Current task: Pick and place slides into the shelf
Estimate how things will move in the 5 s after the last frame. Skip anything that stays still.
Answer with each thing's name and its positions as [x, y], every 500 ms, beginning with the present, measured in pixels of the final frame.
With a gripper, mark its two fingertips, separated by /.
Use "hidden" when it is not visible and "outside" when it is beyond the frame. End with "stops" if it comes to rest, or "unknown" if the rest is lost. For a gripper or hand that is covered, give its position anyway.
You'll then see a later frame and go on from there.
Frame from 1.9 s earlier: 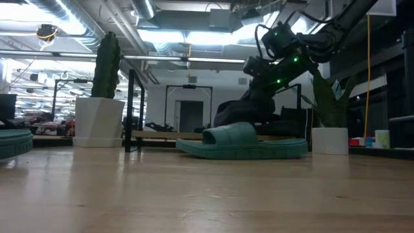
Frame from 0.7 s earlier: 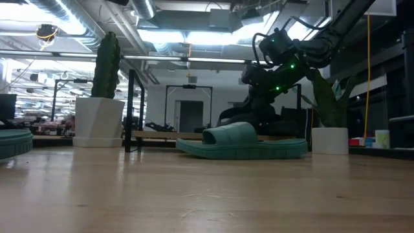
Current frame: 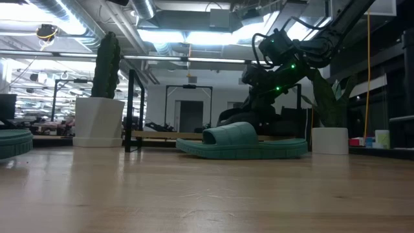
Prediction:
robot's left gripper: [127, 3]/[127, 3] [127, 3]/[127, 3] [127, 3]/[127, 3] [127, 3]/[127, 3] [126, 4]/[126, 4] [122, 9]/[122, 9] [112, 26]/[112, 26] [100, 87]/[100, 87] [123, 98]/[123, 98] [138, 105]/[138, 105] [138, 105]/[138, 105]
robot's right gripper: [237, 113]/[237, 112] [240, 116]/[240, 113] [239, 118]/[239, 112] [234, 102]/[235, 95] [224, 63]/[226, 59] [233, 37]/[233, 37] [248, 61]/[247, 63] [251, 73]/[251, 77] [257, 91]/[258, 98] [245, 116]/[247, 121] [241, 125]/[243, 130]

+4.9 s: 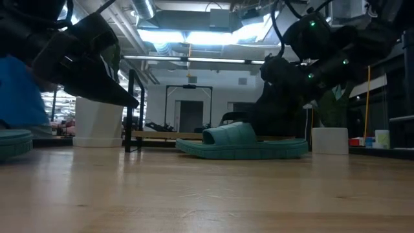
green slide sandal: [241, 144] [241, 144] [235, 137] [242, 135] [243, 109] [249, 113] [250, 109] [246, 101] [240, 89] [238, 86] [239, 85]
robot's left gripper: [138, 105]/[138, 105] [138, 105]/[138, 105] [138, 105]/[138, 105] [139, 105]/[139, 105] [141, 99]/[141, 99] [152, 71]/[152, 71] [175, 40]/[175, 40] [181, 40]/[178, 44] [192, 43]/[189, 52] [206, 51]/[202, 63] [200, 60]/[196, 72]
robot's right gripper: [242, 120]/[244, 126] [230, 125]/[232, 130] [233, 125]/[233, 126] [251, 114]/[251, 114] [266, 86]/[265, 87] [270, 91]/[269, 92] [269, 87]/[268, 88] [260, 78]/[259, 79] [248, 60]/[248, 61] stops

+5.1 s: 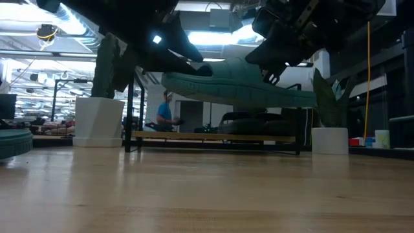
green slide sandal: [239, 85] [237, 85] [238, 86] [239, 87] [233, 90] [215, 88] [198, 72] [198, 66] [196, 56] [190, 53] [189, 51]
robot's left gripper: [201, 61]/[196, 73] [208, 58]/[203, 69] [209, 59]/[206, 67] [209, 64]/[209, 65] [205, 62]/[205, 62] [190, 60]/[190, 60] [176, 36]/[176, 36] [171, 41]/[171, 41] [174, 21]/[174, 21] [173, 20]/[173, 20] [171, 30]/[171, 30]
robot's right gripper: [248, 58]/[248, 59] [248, 58]/[248, 59] [248, 58]/[248, 59] [248, 58]/[248, 59] [253, 51]/[247, 60] [252, 63]/[245, 76] [250, 80]/[248, 82] [245, 88]/[245, 88] [239, 86]/[239, 86] [248, 67]/[248, 67] [250, 84]/[250, 84]

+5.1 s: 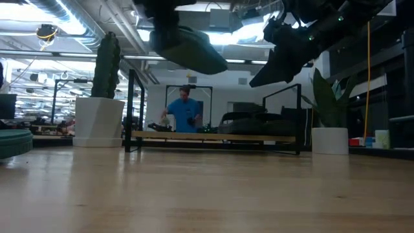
black slide sandal: [243, 123] [243, 123] [243, 123] [243, 123] [243, 123] [243, 123] [243, 123] [246, 123] [250, 124] [251, 124] [254, 124]
green slide sandal: [190, 50] [195, 62] [195, 74] [192, 87] [189, 99] [191, 106] [193, 113] [199, 118] [207, 121] [214, 121] [220, 120]
wooden shelf with black metal frame: [213, 123] [213, 123] [213, 123] [213, 123] [213, 123] [213, 123] [213, 123] [216, 123] [221, 124] stops
robot's left gripper: [176, 28]/[176, 28] [186, 37]/[186, 37] [191, 53]/[191, 53] [184, 70]/[184, 70] [180, 79]/[180, 79] [177, 93]/[177, 93] [191, 98]/[191, 99] [197, 110]/[197, 110] [210, 111]/[210, 111] [219, 106]/[219, 106] [223, 106]/[223, 106]
robot's right gripper: [250, 85]/[250, 85] [246, 106]/[246, 106] [240, 95]/[240, 95] [240, 94]/[240, 94] [240, 94]/[240, 94] [240, 94]/[240, 94] [240, 94]/[240, 94] [239, 92]/[239, 92] [237, 88]/[237, 88] stops

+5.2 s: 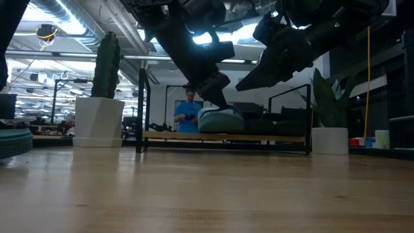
robot's left gripper: [224, 105]/[224, 105] [224, 105]/[225, 105] [225, 96]/[228, 100] [201, 63]/[203, 67] [158, 58]/[157, 61] [103, 21]/[95, 19] outside outside outside outside outside
robot's right gripper: [237, 87]/[237, 87] [237, 87]/[237, 87] [237, 86]/[237, 86] [235, 78]/[235, 78] [236, 58]/[236, 58] [244, 34]/[243, 34] [246, 15]/[245, 15] [245, 15]/[245, 16] [246, 15]/[245, 16] [247, 13]/[247, 14] [248, 13]/[248, 13]

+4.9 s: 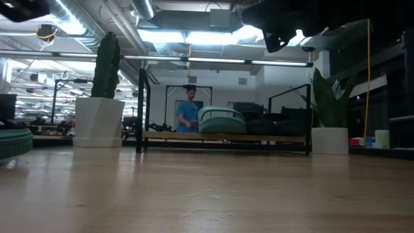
green slide sandal: [10, 143] [10, 143] [10, 143] [10, 143] [10, 143] [10, 143] [10, 143] [9, 142] [5, 141] [2, 139] [1, 137]
robot's left gripper: outside outside [3, 75]/[1, 74] [21, 78]/[8, 73] [25, 80]/outside outside outside outside outside outside outside

